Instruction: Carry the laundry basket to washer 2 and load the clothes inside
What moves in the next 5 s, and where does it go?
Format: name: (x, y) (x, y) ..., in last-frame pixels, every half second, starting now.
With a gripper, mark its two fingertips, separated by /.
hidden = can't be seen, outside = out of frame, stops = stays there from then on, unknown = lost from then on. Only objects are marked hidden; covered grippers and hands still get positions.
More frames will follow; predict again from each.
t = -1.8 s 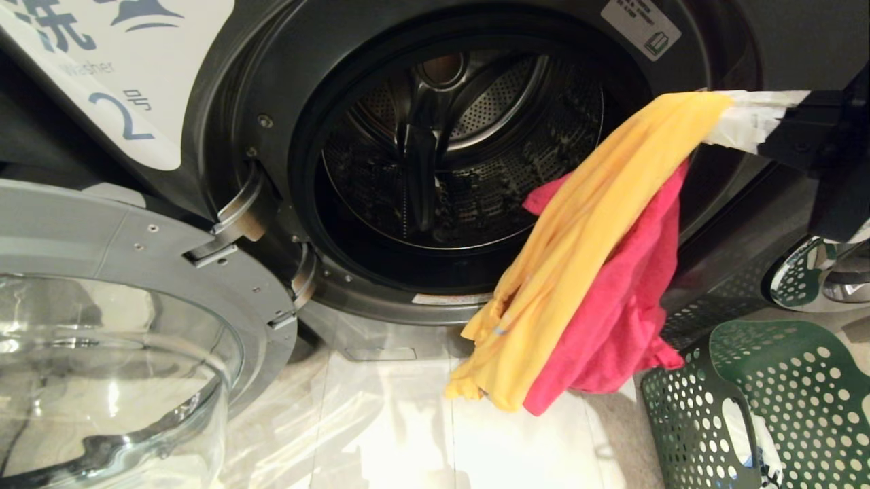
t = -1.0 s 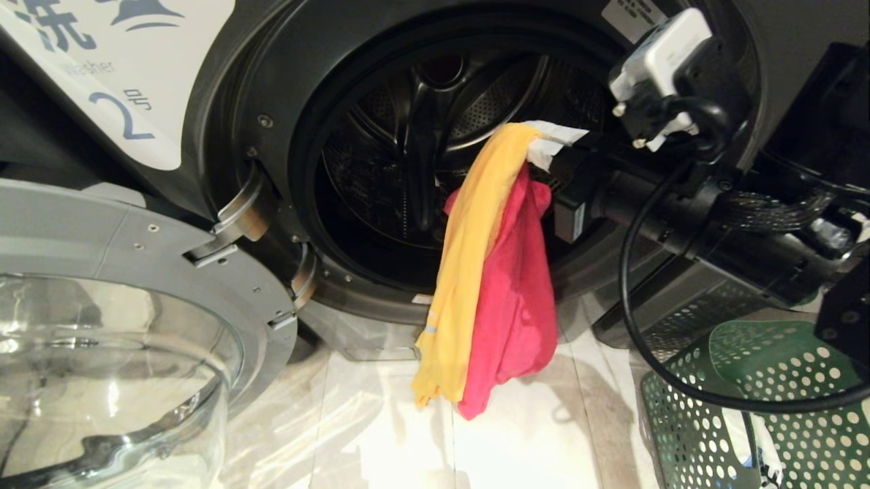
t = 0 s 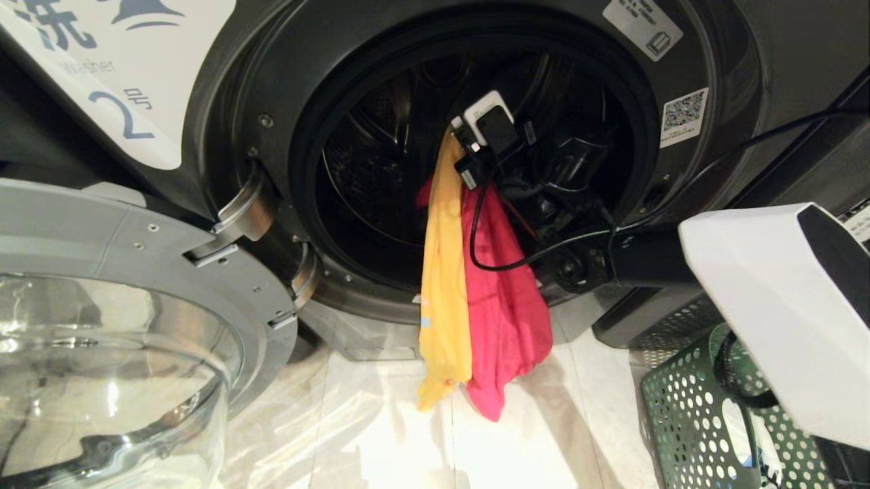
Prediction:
yellow garment: (444, 273) (447, 264) (452, 255) (450, 274) (449, 286) (448, 298) stops
red garment: (499, 293) (501, 287) (505, 275) (506, 292) (506, 299) stops
robot's right gripper: (468, 116)/(471, 114) (472, 104)/(476, 102) (489, 81)/(493, 79) (487, 130)/(490, 129) (485, 161)/(488, 159) (477, 168)/(505, 152) (448, 182)/(492, 157) (444, 254)/(500, 232) (492, 327)/(561, 317) (470, 347)/(535, 346) (453, 348)/(511, 347)

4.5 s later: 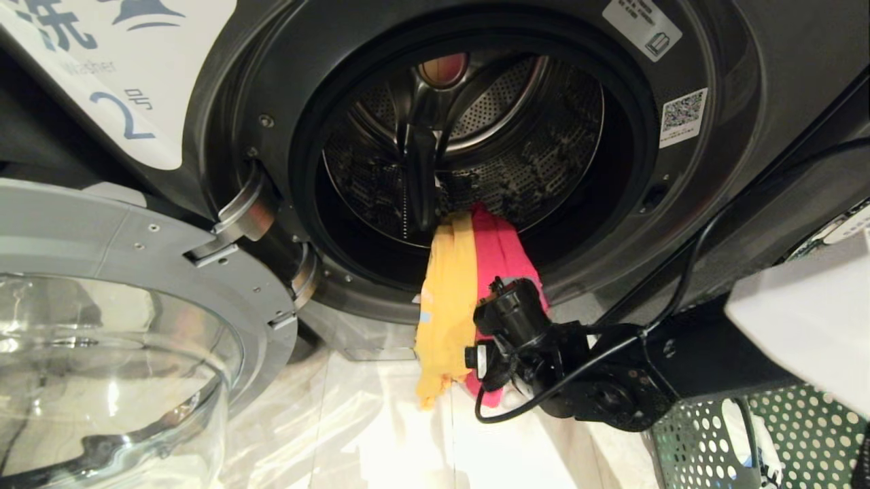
yellow garment: (447, 302) (447, 302) (447, 302) (447, 302) (450, 302) (450, 303) (447, 302) (440, 272) (441, 182) (442, 186) (443, 205)
red garment: (507, 304) (507, 304) (507, 304) (507, 304) (506, 302) (504, 298) (504, 292) (502, 258) (511, 139) (507, 155) (501, 193)
robot's right gripper: (468, 347)/(532, 346) (453, 347)/(511, 346) (449, 331)/(502, 329) (460, 325)/(496, 325) (481, 326)/(484, 326) (481, 318)/(485, 318) (478, 282)/(482, 282) (469, 204)/(473, 203) (473, 93)/(478, 91) (488, 101)/(492, 98) (464, 129)/(500, 109)

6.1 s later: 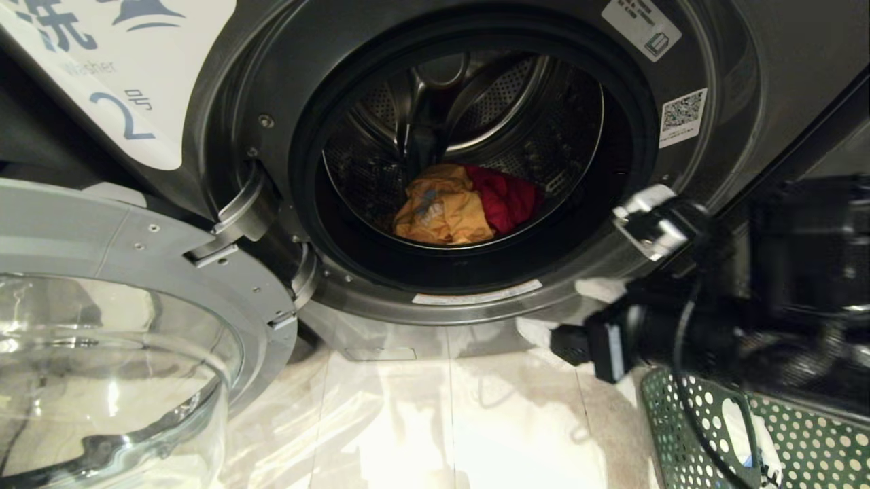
white garment with blue print: (750, 446) (750, 446) (750, 446) (750, 446) (750, 446) (750, 446) (750, 446) (750, 446) (750, 446) (753, 452) (759, 462)
robot's right gripper: (522, 325)/(586, 288) (751, 453)/(849, 477) (854, 429)/outside (839, 424)/outside (785, 464)/outside (735, 474)/outside (714, 459)/(766, 471) (706, 471)/(756, 485) (706, 472)/(756, 488) (715, 452)/(766, 465) (747, 427)/(801, 432)

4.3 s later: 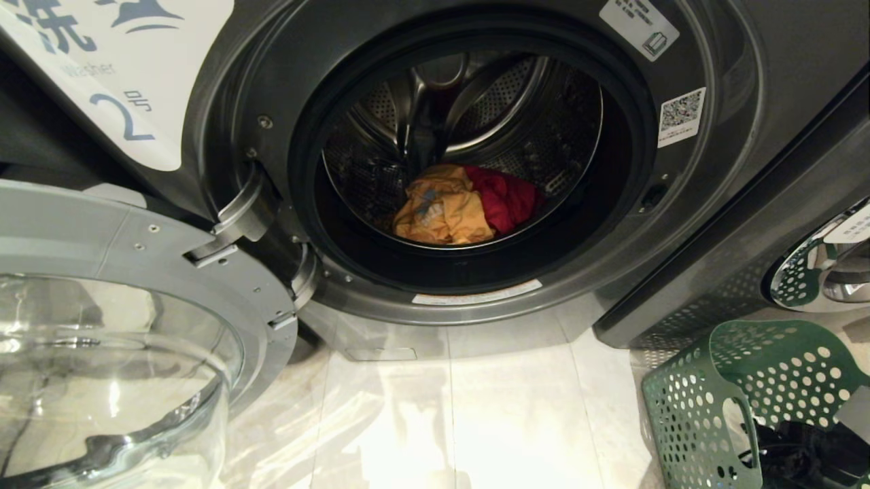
white garment with blue print: (750, 446) (756, 460) (764, 463) (769, 463) (769, 454) (769, 452) (771, 453) (786, 440) (810, 417) (811, 394) (730, 374)
robot's right gripper: (707, 470)/(757, 486) (737, 432)/(791, 438) (746, 432)/(800, 438) (747, 443)/(802, 450) (737, 461)/(791, 478) (739, 466)/(783, 480) (762, 470)/(765, 471) (790, 469)/(793, 470) outside outside outside

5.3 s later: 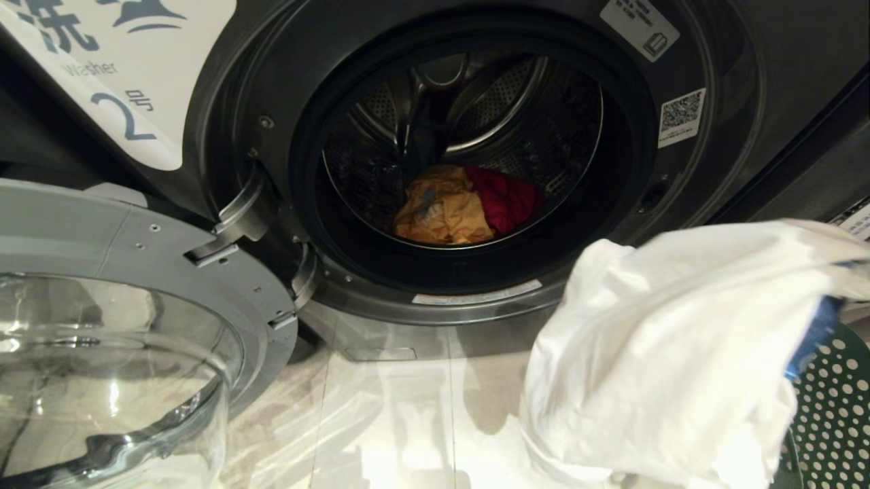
white garment with blue print: (673, 364) (561, 242) (500, 198) (489, 176) (476, 167) (472, 179) (469, 192) (467, 195) stops
robot's right gripper: (788, 264)/(790, 258) (567, 143)/(571, 139) (540, 112)/(545, 108) (514, 48)/(519, 45) (510, 87)/(515, 86) (498, 132)/(511, 127) (481, 159)/(521, 138) (488, 218)/(538, 188) (579, 266)/(627, 236) (788, 452)/(791, 451) outside

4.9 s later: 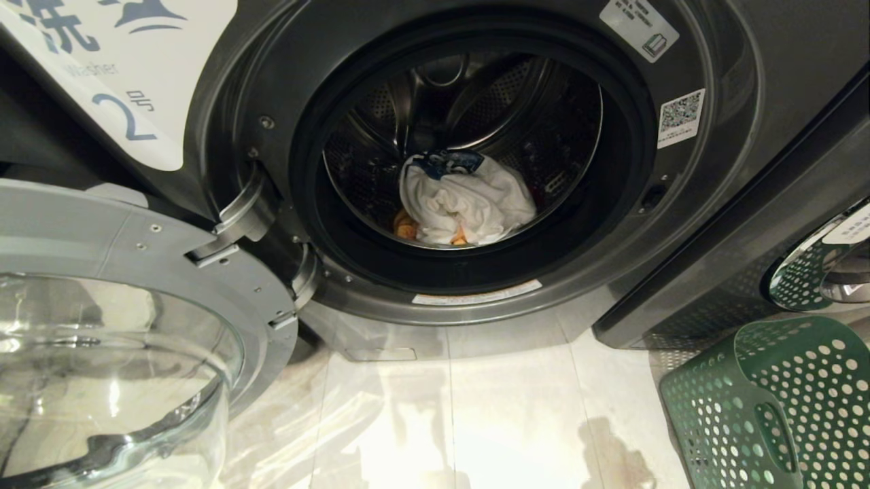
yellow garment: (443, 208) (443, 208) (443, 208) (443, 212) (443, 236) (443, 261) (444, 281) (446, 285) (447, 288) (448, 286) (448, 279)
white garment with blue print: (466, 198) (466, 198) (466, 198) (466, 201) (464, 224) (462, 247) (461, 269) (461, 272) (461, 275) (461, 272) (461, 267)
green perforated laundry basket: (780, 413) (780, 413) (780, 413) (780, 415) (772, 424) (765, 434) (760, 444) (755, 442) (750, 441) (745, 436) (740, 429)

